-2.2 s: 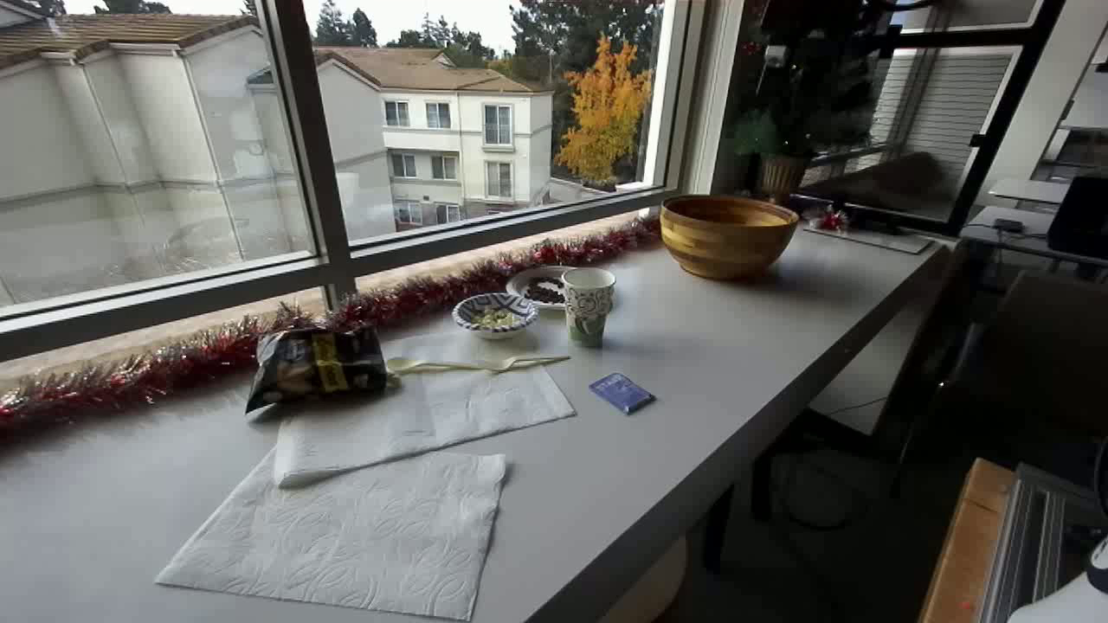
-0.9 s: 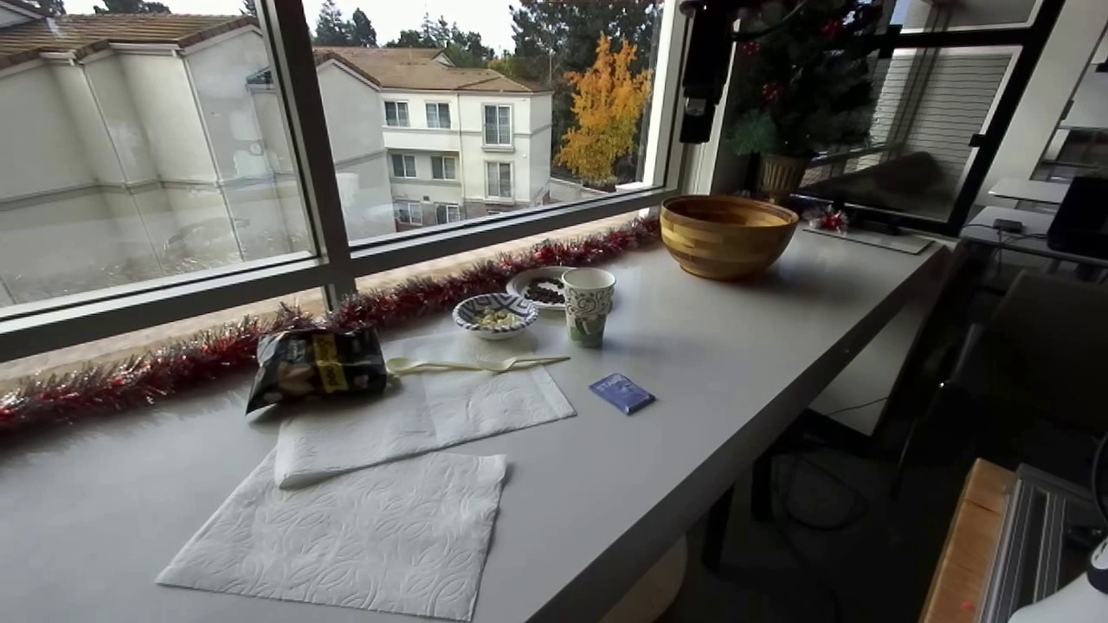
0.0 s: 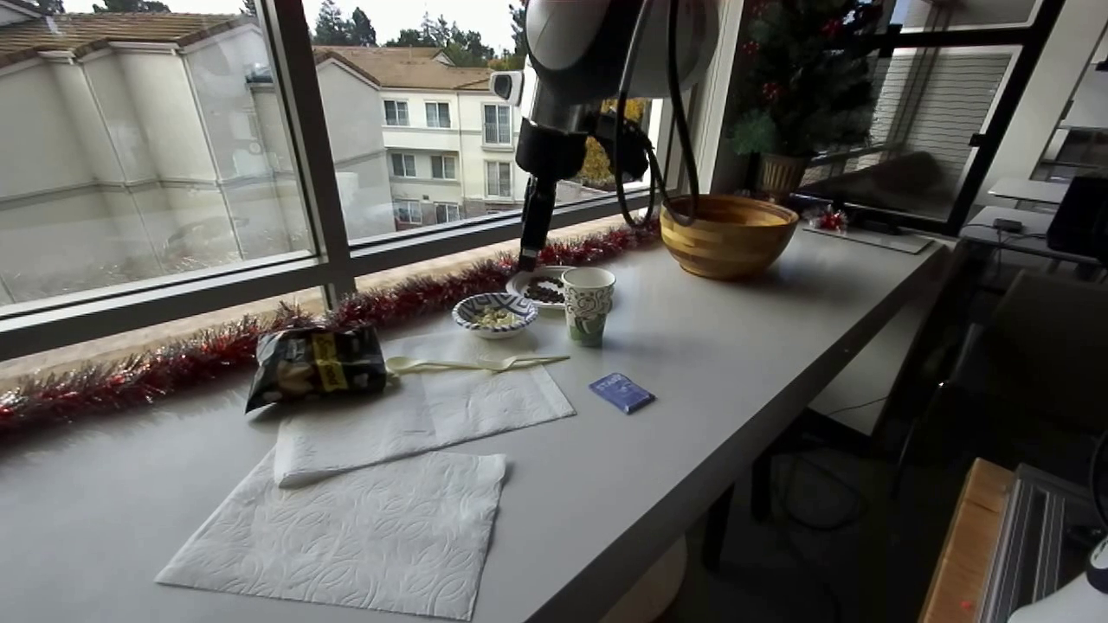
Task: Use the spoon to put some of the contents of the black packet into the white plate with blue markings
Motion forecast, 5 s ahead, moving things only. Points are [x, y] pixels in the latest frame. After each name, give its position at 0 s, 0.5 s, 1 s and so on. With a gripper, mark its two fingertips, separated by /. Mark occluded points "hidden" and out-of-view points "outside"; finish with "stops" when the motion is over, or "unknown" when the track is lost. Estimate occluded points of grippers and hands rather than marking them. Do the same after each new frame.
gripper: [530, 236]/[526, 269] [504, 277]/[499, 309] [502, 276]/[497, 308] [487, 290]/[481, 322] [465, 316]/[458, 349] [442, 348]/[438, 373] [433, 358]/[431, 368] [420, 354]/[419, 359] [437, 349]/[436, 354] [443, 366]/[442, 371] [438, 370]/[437, 376]

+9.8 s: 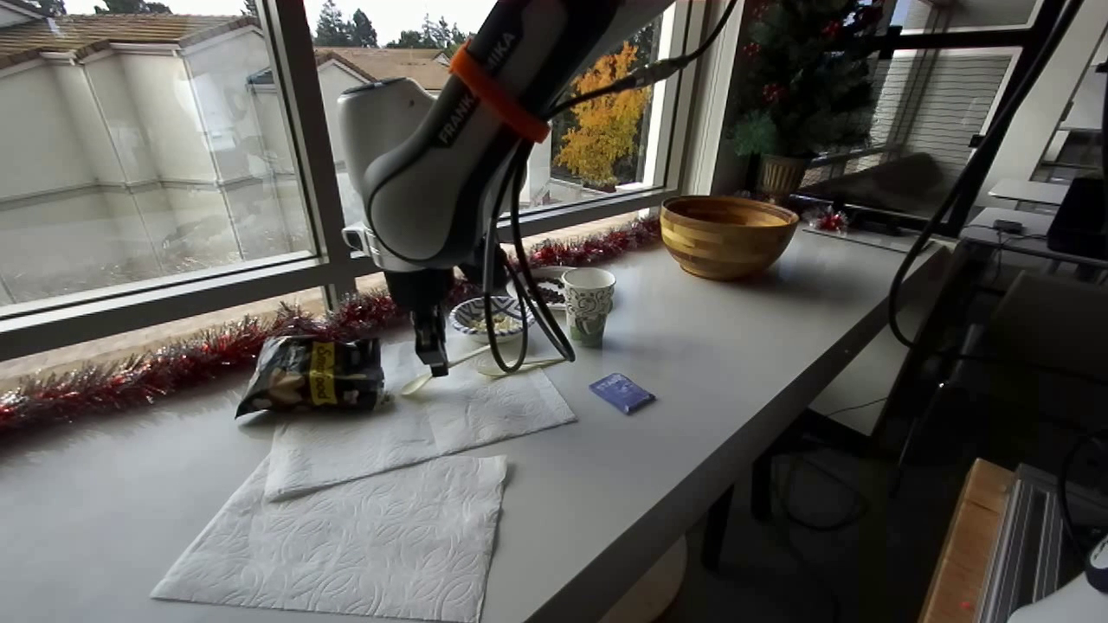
pale yellow plastic spoon: [440, 370] [436, 374] [433, 376] [431, 379] [430, 381] [428, 382] [420, 386] stops
gripper: [441, 366]/[441, 372] [436, 371]/[436, 377] [434, 371]/[434, 377] [430, 377]/[430, 383] [432, 377]/[432, 383] [428, 376]/[428, 382] [419, 382]/[420, 388] stops

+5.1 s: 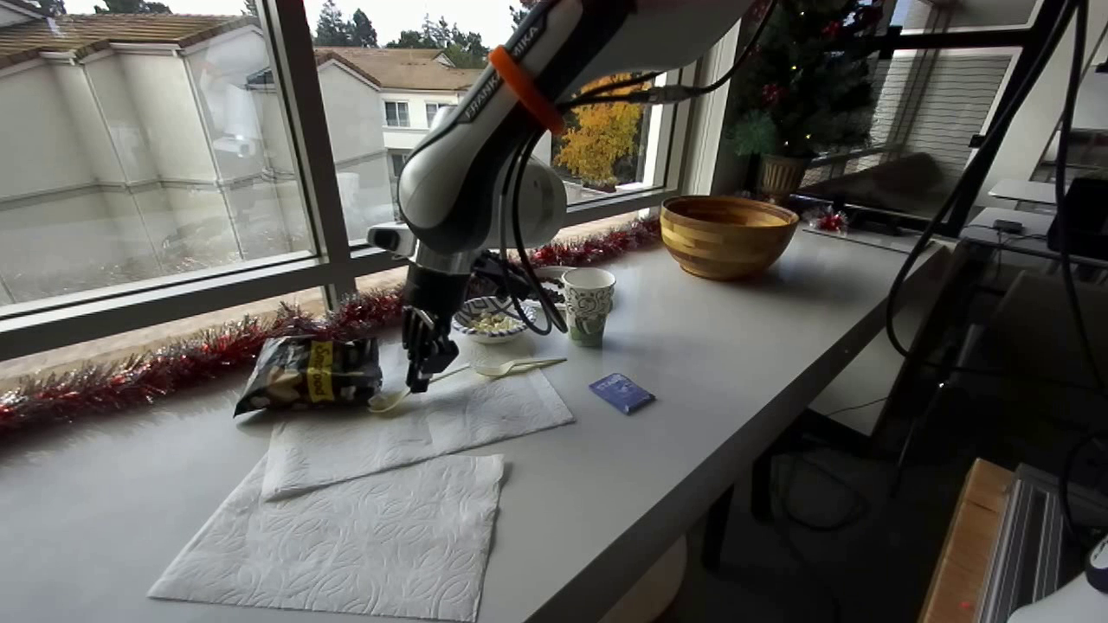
pale yellow plastic spoon: [417, 388] [417, 391] [419, 381] [422, 371] [446, 312] [505, 282] [524, 280] [536, 282] [540, 283] [534, 281] [516, 284]
gripper: [417, 386]/[420, 391] [419, 389]/[424, 395] [401, 383]/[406, 389] [418, 376]/[423, 382] [448, 309]/[450, 315] [510, 278]/[508, 283] [530, 278]/[527, 283] [542, 277]/[540, 281] [537, 282]/[534, 288] [532, 277]/[531, 283] [516, 274]/[516, 280]

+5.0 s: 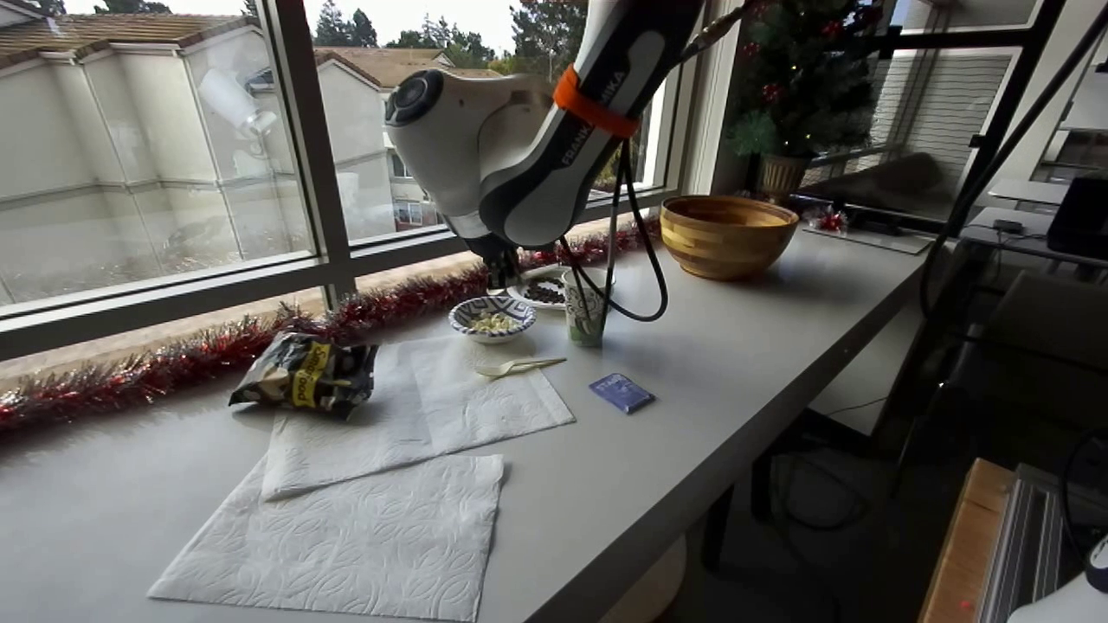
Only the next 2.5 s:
pale yellow plastic spoon: [516, 284] [481, 306] [446, 328] [425, 347] [430, 358] [433, 362]
gripper: [516, 274]/[516, 280] [454, 261]/[452, 268] [433, 305]/[430, 311] [424, 348]/[421, 353] [432, 353]/[430, 359] [464, 320]/[456, 347]

